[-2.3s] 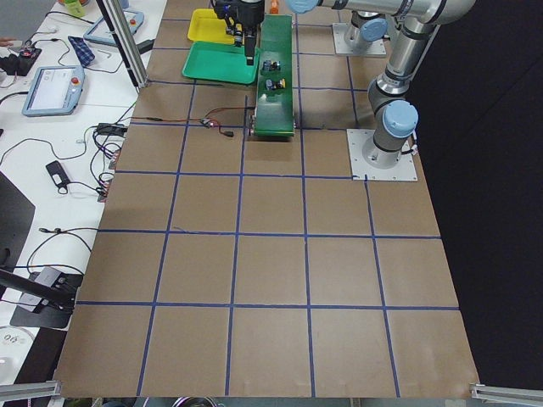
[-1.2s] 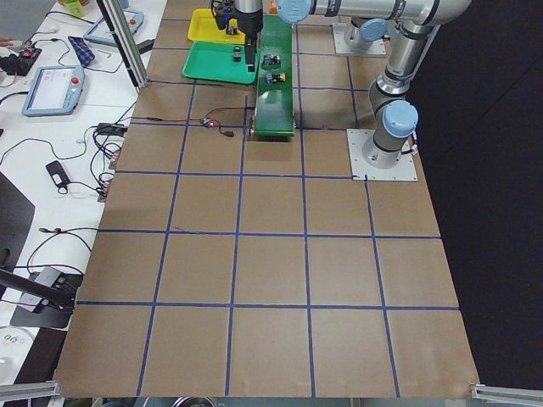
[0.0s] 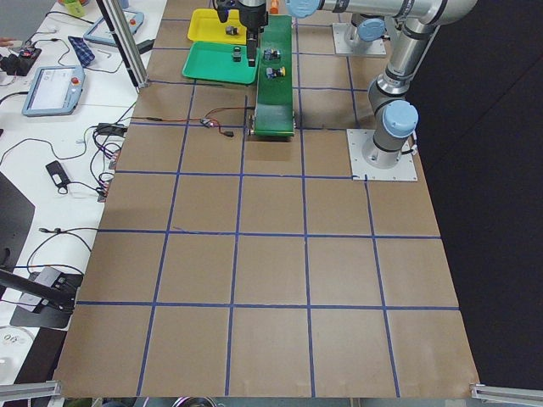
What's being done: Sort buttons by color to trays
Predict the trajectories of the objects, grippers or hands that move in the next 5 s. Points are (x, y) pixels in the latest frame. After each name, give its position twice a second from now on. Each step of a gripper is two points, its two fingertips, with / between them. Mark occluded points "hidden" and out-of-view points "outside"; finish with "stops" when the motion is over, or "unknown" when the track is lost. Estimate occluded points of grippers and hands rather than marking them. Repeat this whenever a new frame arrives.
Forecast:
green push button: (271, 54) (271, 51) (271, 49) (271, 47) (271, 44) (271, 42) (271, 39) (268, 37) (260, 37) (243, 44) (237, 49)
yellow push button: (276, 72) (276, 69) (276, 66) (276, 63) (276, 60) (276, 58) (276, 56) (276, 54) (276, 51) (276, 48) (277, 46)
robot's right gripper: (268, 37)/(262, 27) (274, 41)/(272, 30) (274, 41)/(272, 30) (271, 38)/(270, 28) (272, 39)/(270, 29) (272, 40)/(271, 30) (275, 44)/(274, 34) (274, 43)/(274, 39) (257, 39)/(257, 35) (240, 39)/(240, 36) (241, 42)/(242, 33)

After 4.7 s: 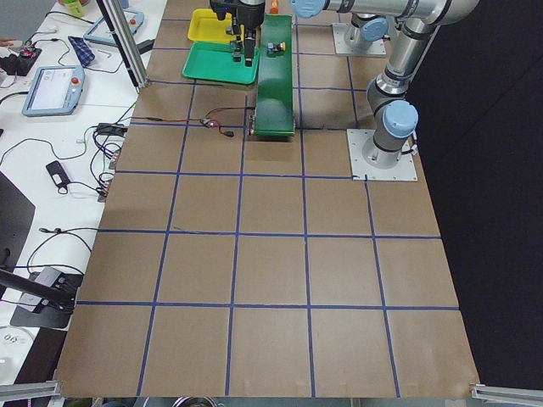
yellow push button: (277, 47) (277, 45) (277, 43) (277, 41) (277, 39) (277, 37) hidden hidden hidden (233, 25) (233, 25)
robot's right gripper: (239, 41)/(240, 37) (243, 40)/(244, 30) (264, 37)/(264, 27) (272, 42)/(271, 31) (273, 44)/(272, 36) (267, 38)/(267, 34) (242, 27)/(241, 22) (233, 24)/(232, 19) (234, 20)/(233, 10) (246, 7)/outside outside

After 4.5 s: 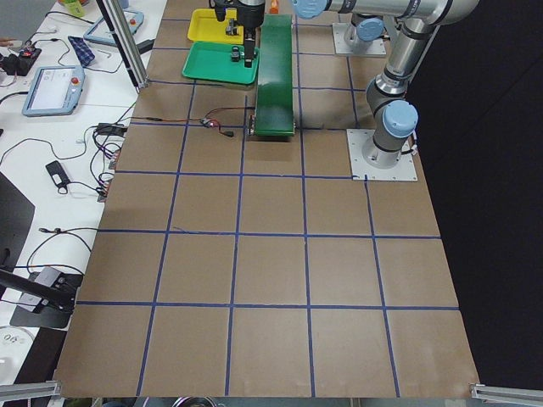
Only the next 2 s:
robot's right gripper: (247, 6)/outside outside outside stops

